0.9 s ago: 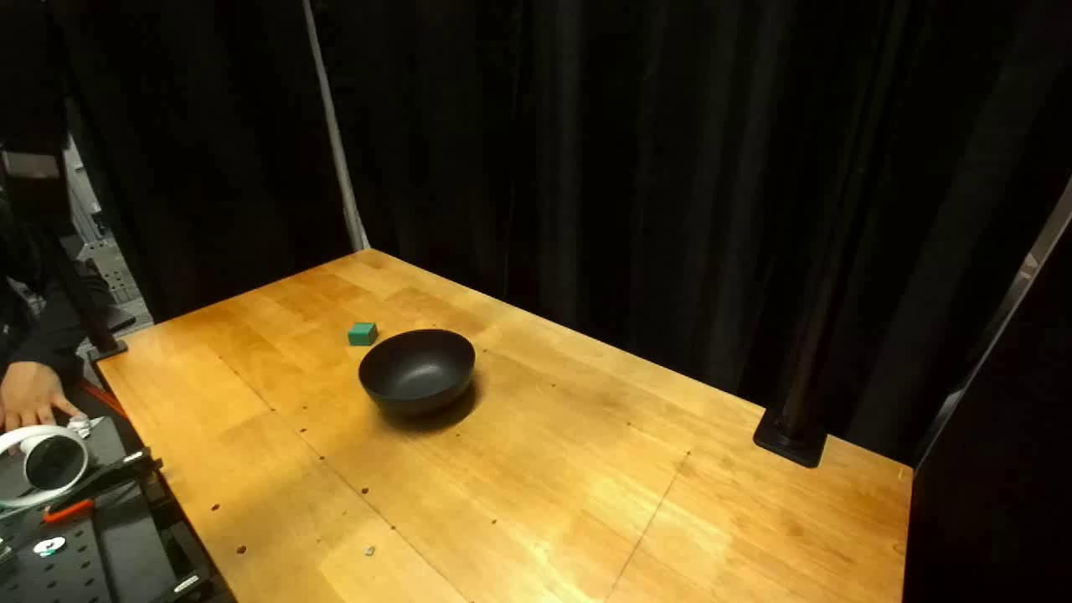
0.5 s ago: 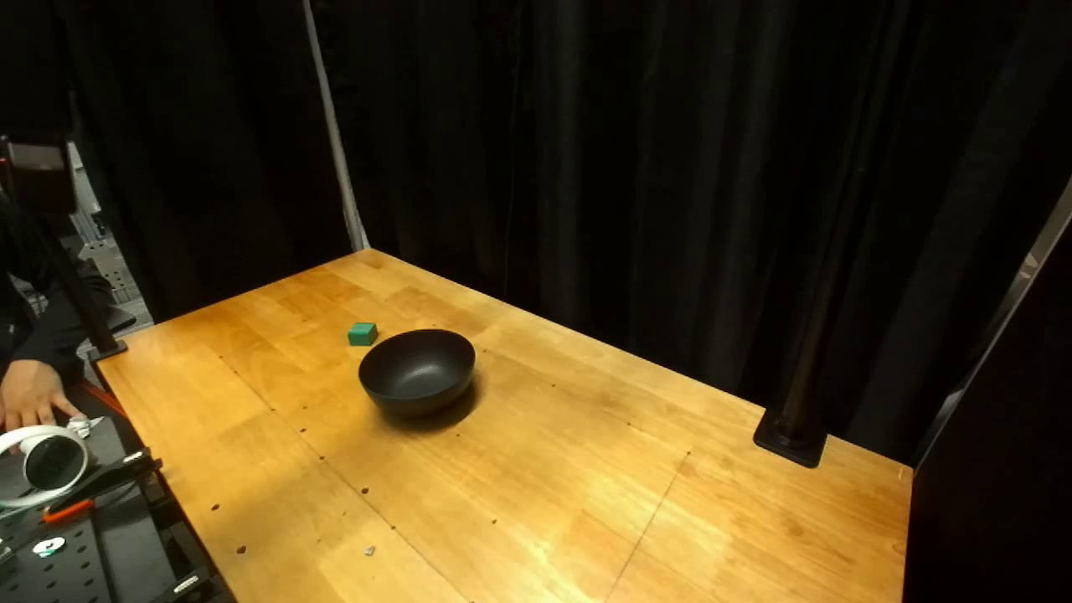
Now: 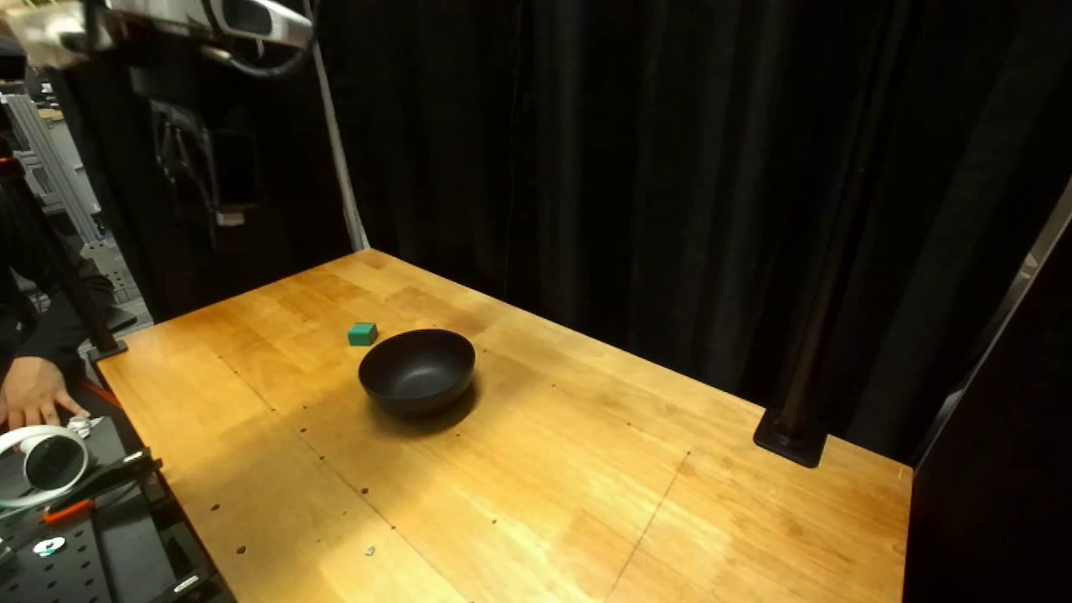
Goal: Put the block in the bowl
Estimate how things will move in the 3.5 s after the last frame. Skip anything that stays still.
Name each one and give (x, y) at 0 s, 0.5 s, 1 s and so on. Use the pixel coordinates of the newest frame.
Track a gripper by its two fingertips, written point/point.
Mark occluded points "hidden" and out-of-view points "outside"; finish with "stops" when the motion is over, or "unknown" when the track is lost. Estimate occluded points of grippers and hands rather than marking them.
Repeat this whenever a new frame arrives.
green block: (362, 333) (362, 333) (362, 333) (362, 333) (364, 333) (369, 331) (403, 314) (432, 375)
gripper: (231, 250)/(196, 222) (312, 301)/(277, 281) (355, 322)/(322, 307) (371, 339)/(339, 325) (379, 351)/(350, 337) (381, 343)/(365, 336) (419, 310)/(403, 304) (440, 318)/(417, 308)

